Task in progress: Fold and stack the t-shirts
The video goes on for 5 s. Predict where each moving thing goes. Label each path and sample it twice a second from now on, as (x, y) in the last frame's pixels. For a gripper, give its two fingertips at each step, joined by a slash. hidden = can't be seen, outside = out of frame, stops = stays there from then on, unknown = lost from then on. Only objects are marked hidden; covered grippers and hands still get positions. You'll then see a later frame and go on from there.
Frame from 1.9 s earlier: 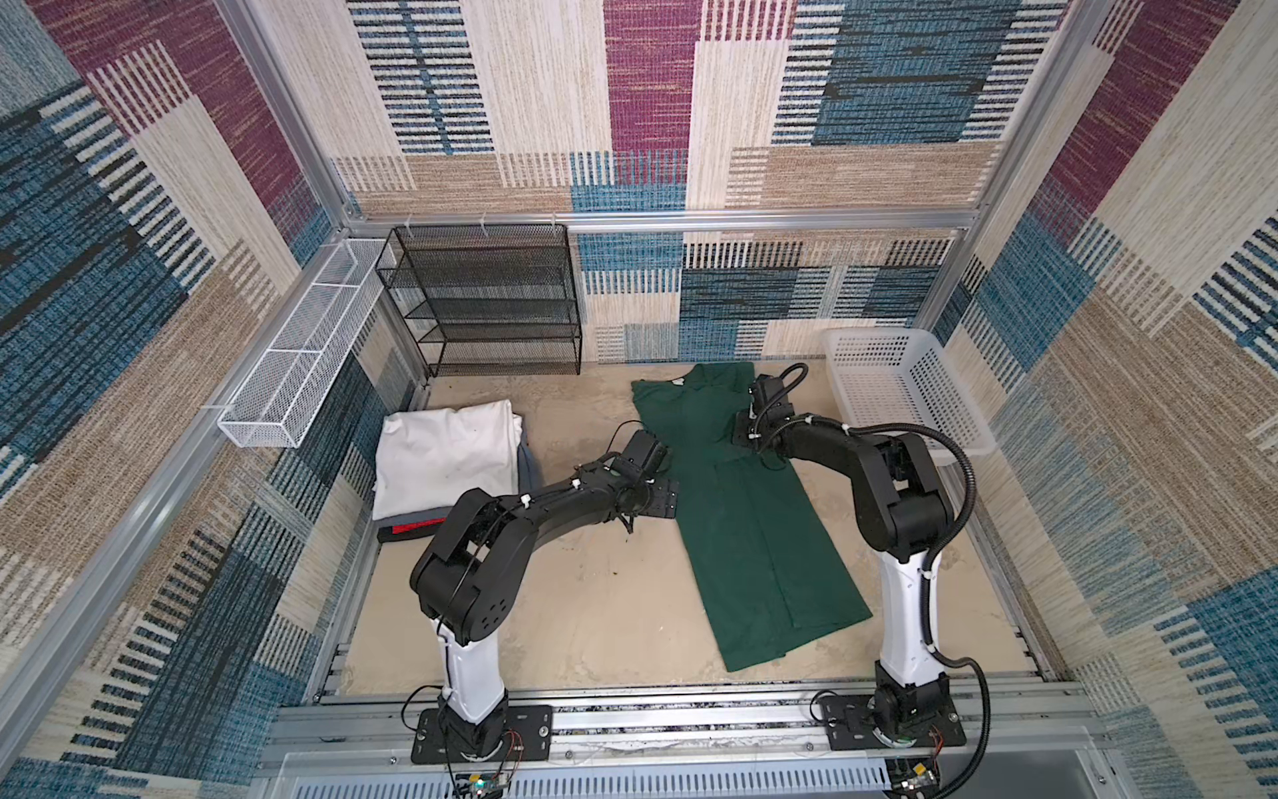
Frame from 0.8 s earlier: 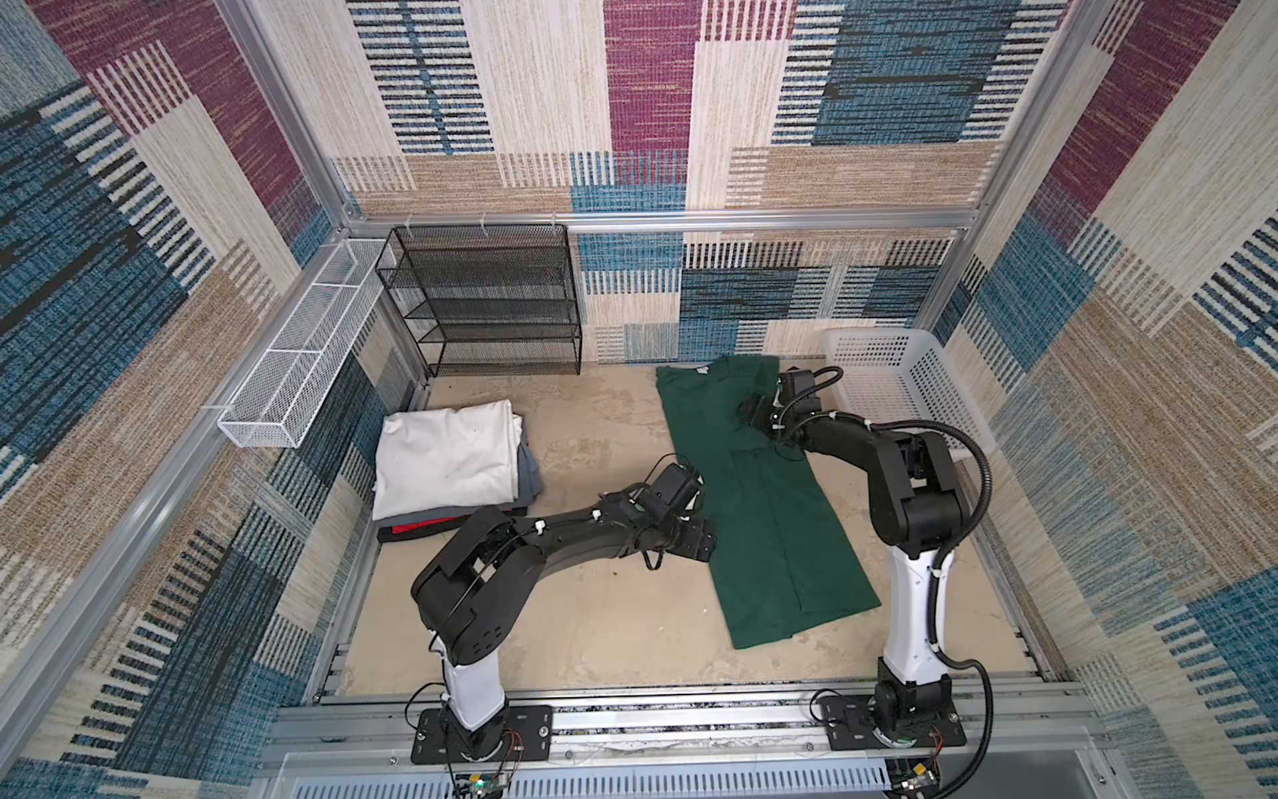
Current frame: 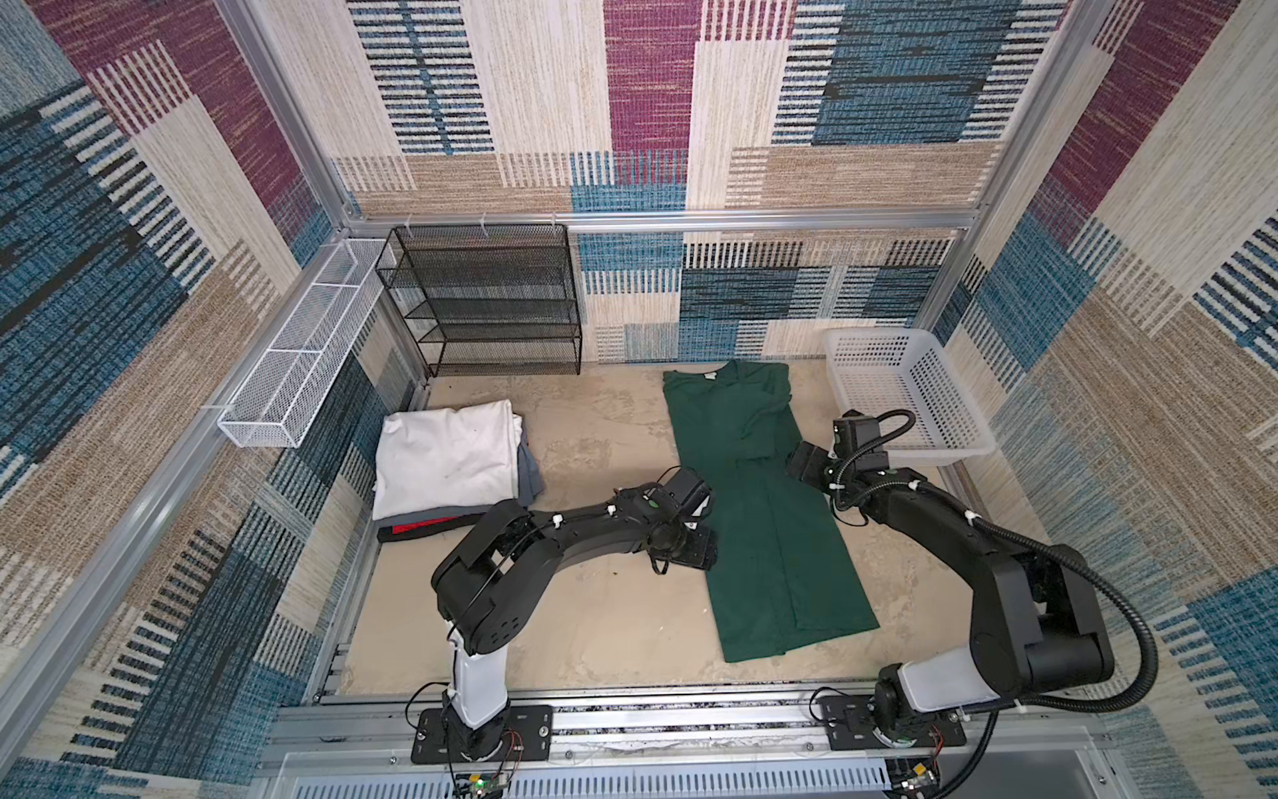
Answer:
dark green t-shirt: (763, 511) (763, 511) (713, 505) (709, 505) (709, 505) (709, 505) (709, 505) (709, 505) (709, 504) (709, 502) (711, 489)
left gripper: (709, 569)/(719, 537) (709, 557)/(717, 529) (651, 539)/(655, 507) (637, 551)/(639, 515) (623, 577)/(627, 539) (625, 606)/(627, 571) (624, 629)/(626, 596) (625, 625)/(627, 599) (628, 611)/(630, 592) (632, 595)/(634, 584) (641, 568)/(643, 557)
right gripper: (787, 469)/(801, 445) (793, 483)/(807, 459) (783, 487)/(795, 459) (755, 537)/(765, 507) (751, 591)/(763, 559) (743, 617)/(758, 588) (746, 631)/(761, 603) (750, 630)/(762, 607) (753, 626)/(760, 610) (755, 619)/(759, 611) (757, 591)/(761, 583)

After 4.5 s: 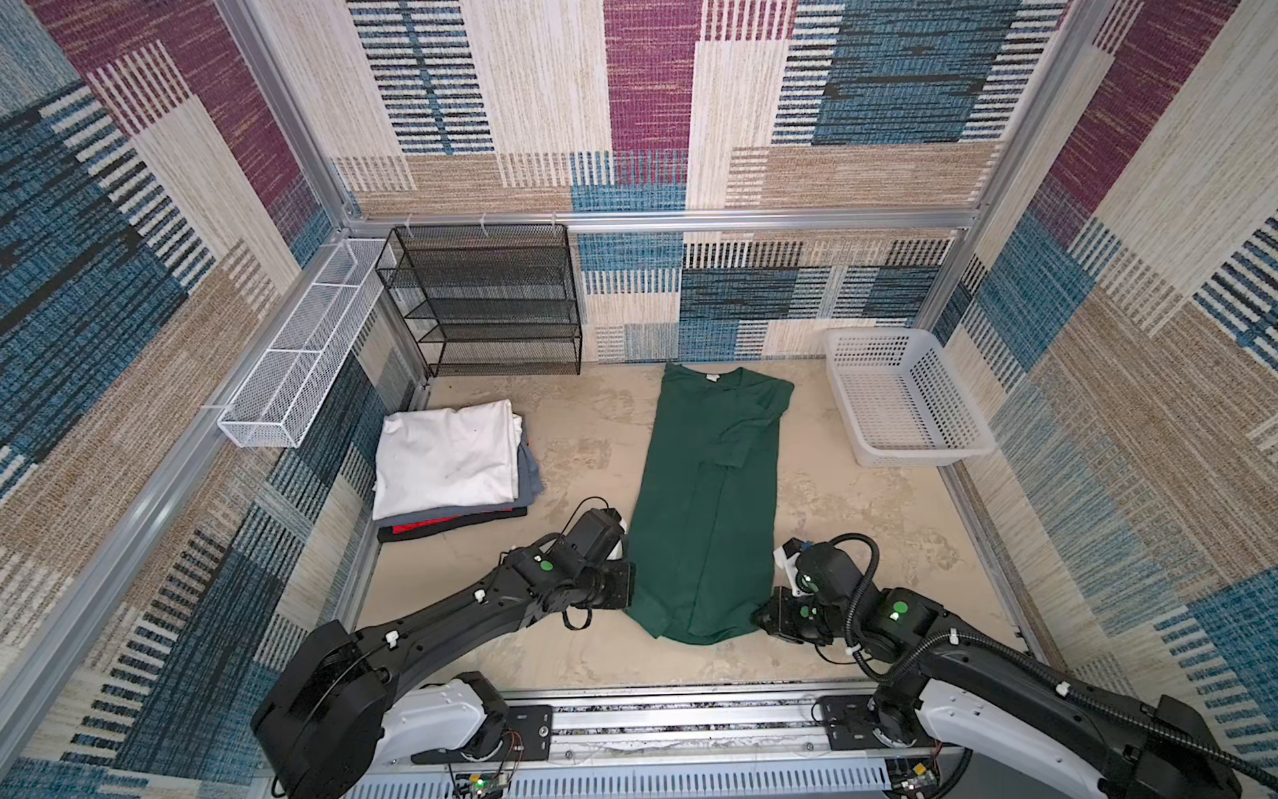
dark green t-shirt: (709, 503) (711, 490) (713, 476) (713, 464) (713, 460) (713, 455) stops
left gripper: (631, 597)/(633, 585) (641, 570)/(643, 559) (650, 543)/(652, 533) (656, 495)/(658, 485) (660, 471)/(662, 461) (664, 455)/(666, 445) (654, 465)/(654, 447) (640, 482)/(638, 453) (635, 502)/(631, 467) (638, 514)/(634, 479) (646, 510)/(640, 479)
right gripper: (755, 621)/(759, 613) (757, 593)/(761, 585) (759, 565)/(763, 557) (767, 521)/(771, 513) (770, 500)/(774, 492) (771, 485)/(775, 475) (742, 492)/(744, 476) (705, 506)/(705, 481) (685, 500)/(683, 473) (686, 479)/(684, 453) (703, 453)/(701, 427)

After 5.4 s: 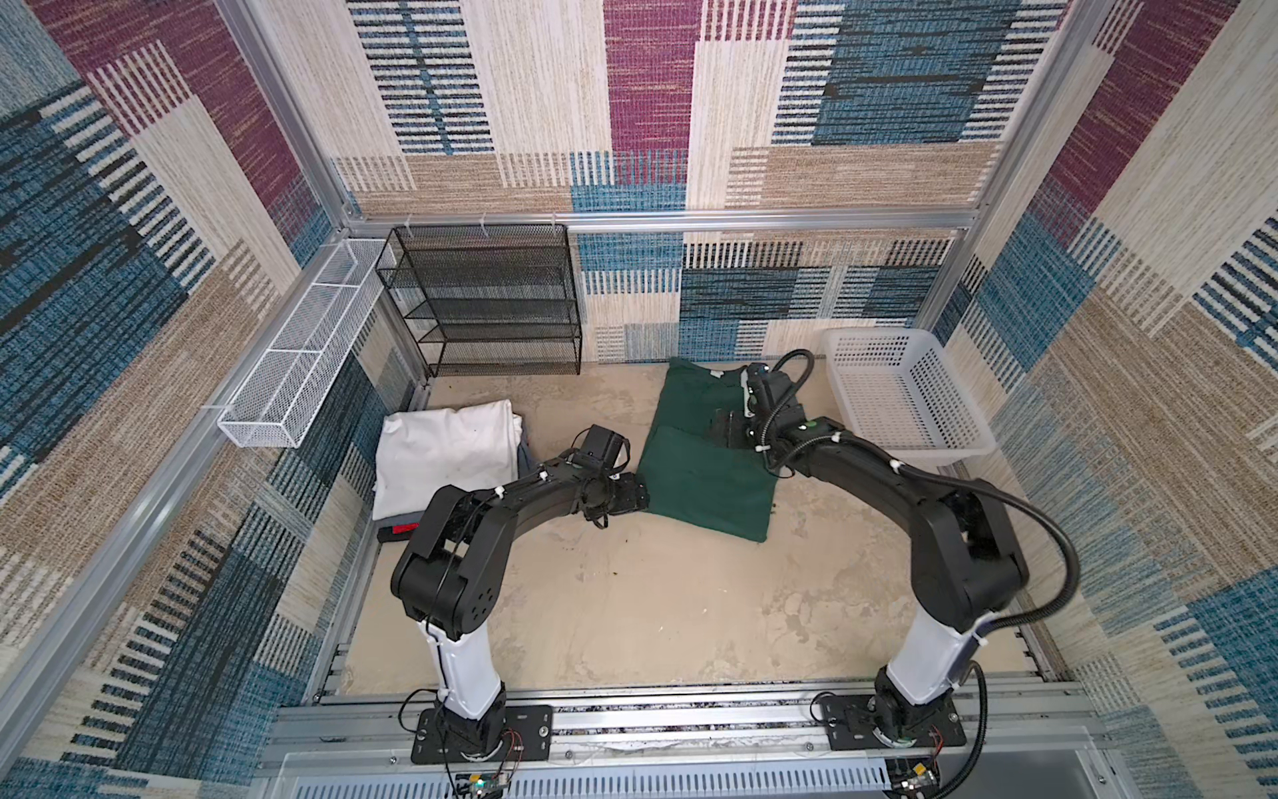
dark green t-shirt: (715, 449) (715, 449) (715, 449) (715, 449) (715, 449) (710, 452) (706, 455) (705, 460) (702, 459) (697, 465) (689, 486)
left gripper: (649, 507)/(643, 477) (645, 505)/(640, 476) (642, 503)/(638, 475) (642, 501)/(639, 475) (642, 498)/(641, 480) (637, 503)/(637, 490) (632, 510)/(632, 500) (629, 513)/(629, 503) (628, 509)/(628, 501) (627, 516)/(627, 508) (621, 542)/(621, 533)
right gripper: (717, 443)/(717, 415) (741, 508)/(755, 481) (745, 530)/(768, 507) (742, 525)/(766, 506) (747, 525)/(763, 508) (755, 529)/(764, 516) stops

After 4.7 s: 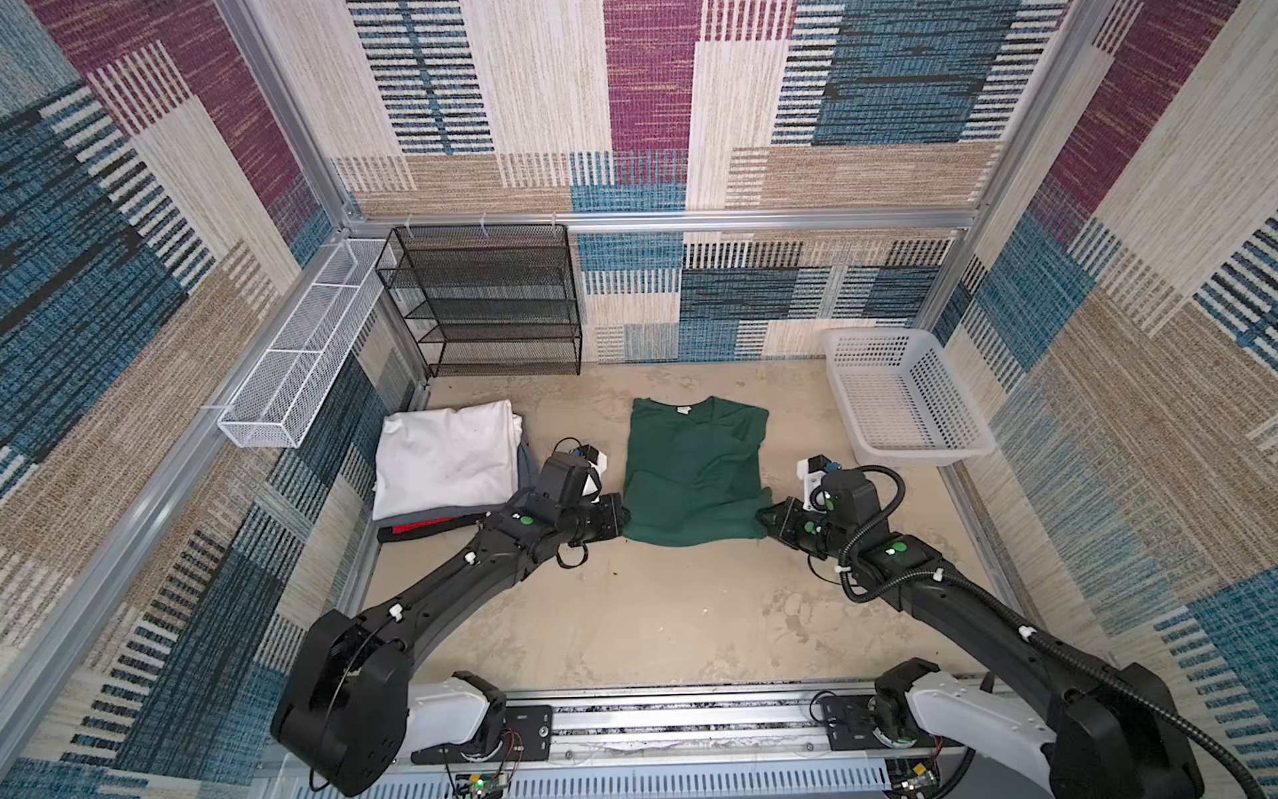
dark green t-shirt: (695, 469) (685, 497) (685, 510) (683, 503) (685, 487) (683, 485) (684, 477) (685, 466) stops
left gripper: (627, 521)/(627, 513) (617, 555)/(617, 545) (622, 574)/(622, 564) (621, 557)/(621, 547) (629, 523)/(627, 513) (631, 487)/(629, 477) (635, 465)/(633, 455) (640, 442)/(638, 432) (641, 441)/(636, 413) (641, 457)/(637, 427) (639, 458)/(637, 431)
right gripper: (757, 517)/(761, 509) (753, 535)/(757, 527) (759, 550)/(763, 542) (759, 537)/(763, 529) (757, 507)/(761, 499) (743, 477)/(747, 469) (740, 454)/(744, 446) (741, 434)/(745, 426) (752, 445)/(759, 425) (753, 478)/(766, 456) (750, 489)/(768, 468)

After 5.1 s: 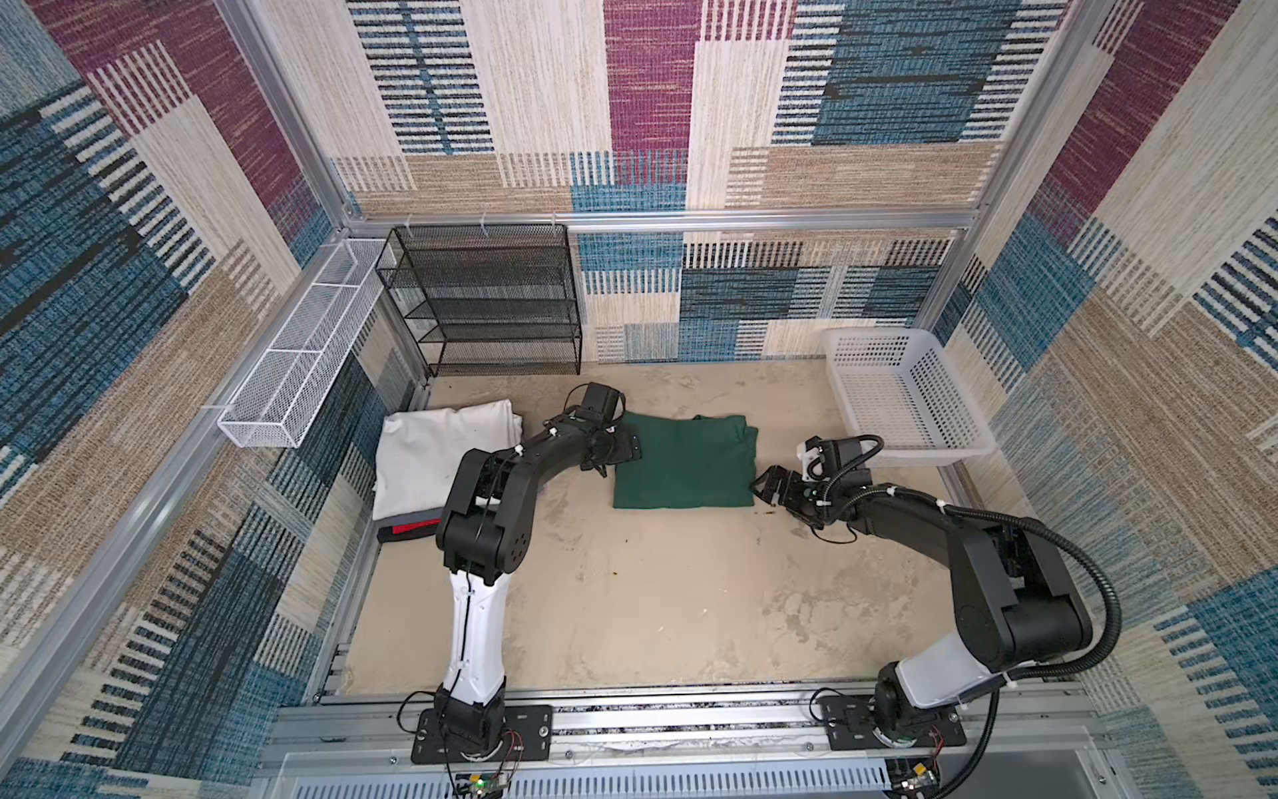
dark green t-shirt: (685, 463) (685, 463) (685, 463) (661, 458) (623, 450) (553, 435) (498, 432) (460, 435) (457, 453) stops
left gripper: (639, 457)/(637, 431) (638, 452)/(636, 433) (637, 447)/(635, 435) (624, 429)/(623, 420) (599, 410)/(599, 402) (537, 394)/(537, 386) (466, 395)/(468, 387) (420, 402)/(424, 393) (423, 421)/(433, 409) (480, 452)/(503, 435) (491, 490)/(536, 483)
right gripper: (749, 489)/(769, 469) (752, 494)/(772, 474) (754, 498)/(774, 478) (754, 498)/(775, 480) (752, 497)/(774, 481) (749, 495)/(773, 479) (746, 494)/(772, 478) (745, 493)/(771, 477) (745, 493)/(771, 477) (751, 486)/(769, 467) (793, 491)/(786, 459)

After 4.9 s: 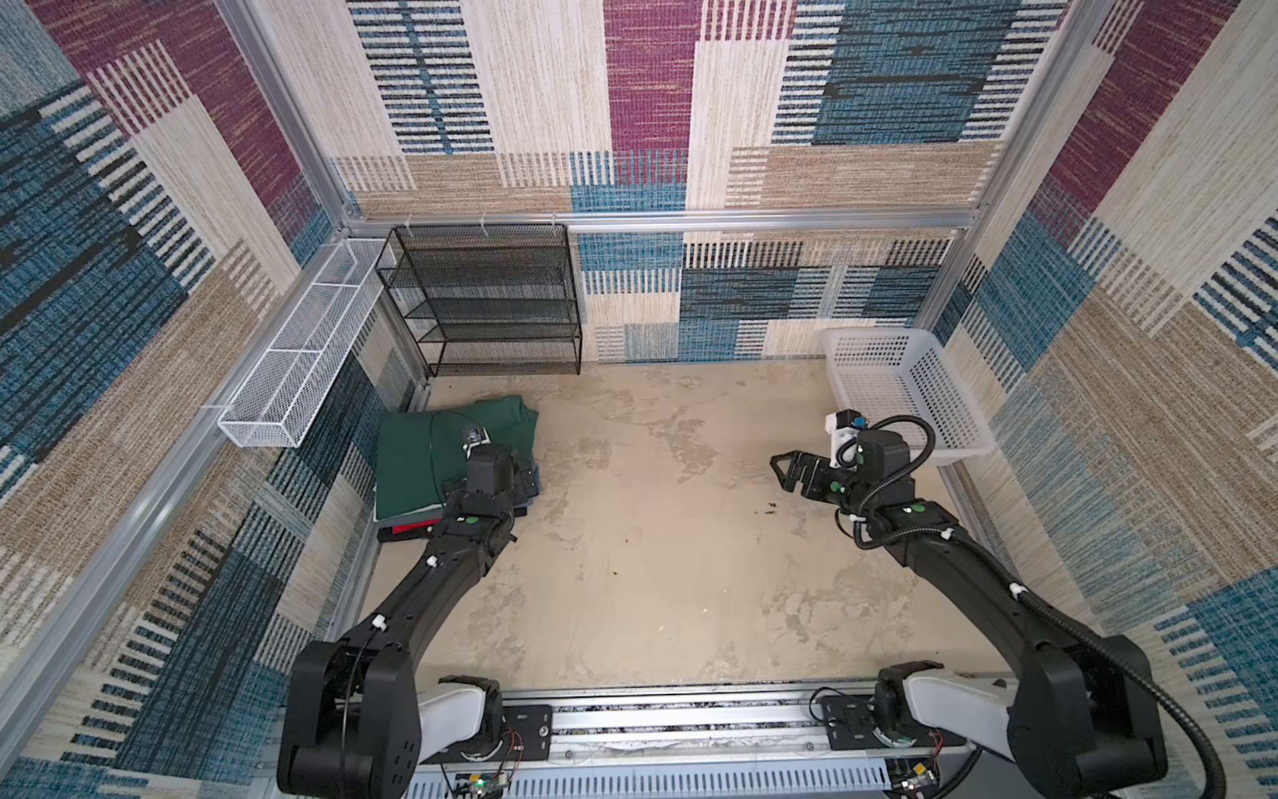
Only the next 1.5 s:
left gripper: (499, 485)/(535, 479) (459, 507)/(537, 495) (456, 501)/(534, 489) (452, 495)/(530, 483)
right gripper: (783, 487)/(771, 457) (833, 505)/(847, 463) (829, 502)/(841, 459) (825, 498)/(836, 454)

